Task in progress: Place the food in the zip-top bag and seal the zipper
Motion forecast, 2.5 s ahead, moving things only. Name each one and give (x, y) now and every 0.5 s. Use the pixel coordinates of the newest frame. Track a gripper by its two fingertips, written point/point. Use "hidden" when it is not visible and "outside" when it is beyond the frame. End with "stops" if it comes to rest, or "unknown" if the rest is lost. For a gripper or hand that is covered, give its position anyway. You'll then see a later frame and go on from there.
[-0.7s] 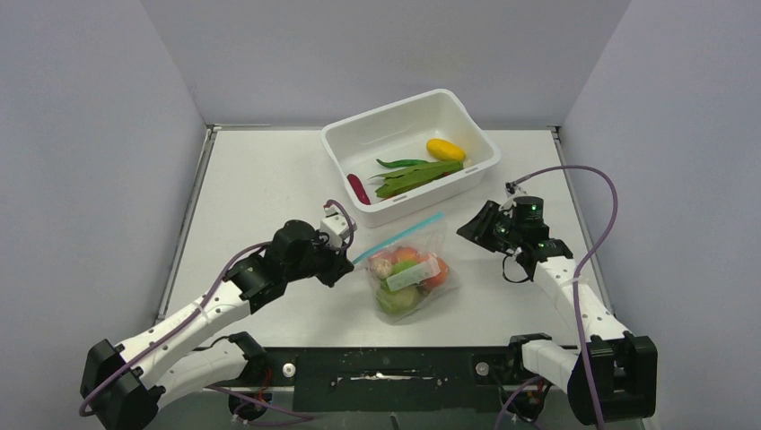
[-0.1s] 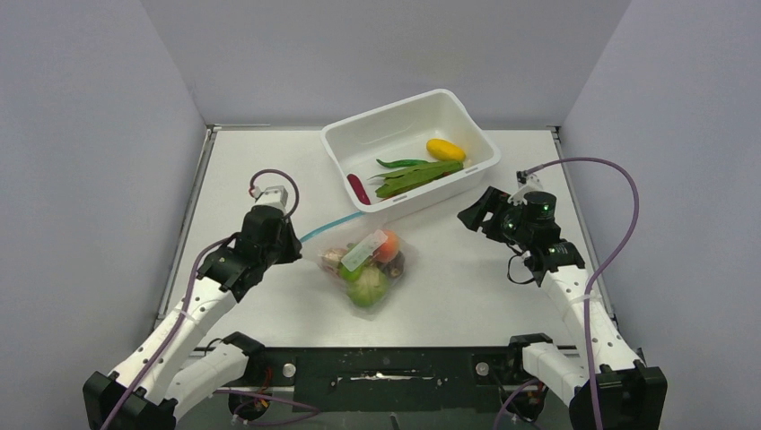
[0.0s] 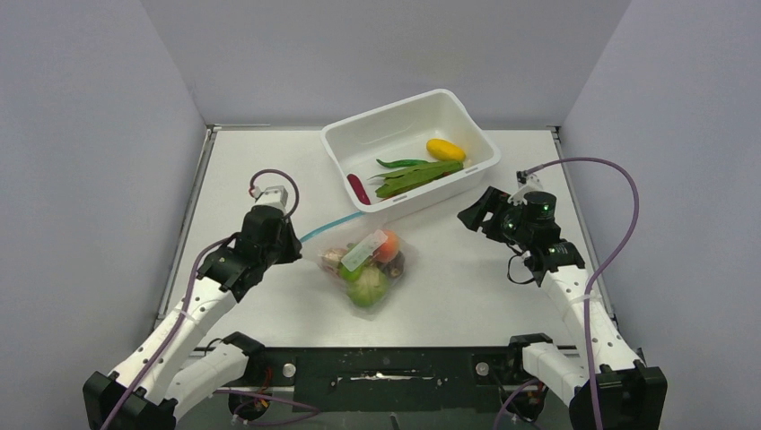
clear zip-top bag of vegetables: (359, 261) (326, 257) (298, 253) stops
robot's left gripper: (297, 244)/(298, 244) (251, 252)/(251, 252) (223, 263)/(237, 248) (228, 235)/(251, 220) (269, 205)/(293, 201) (272, 203)/(296, 202)
robot's right gripper: (461, 215)/(481, 222) (463, 209)/(491, 218) (466, 208)/(494, 216) (467, 207)/(496, 215) (472, 199)/(501, 205) (475, 193)/(503, 199)

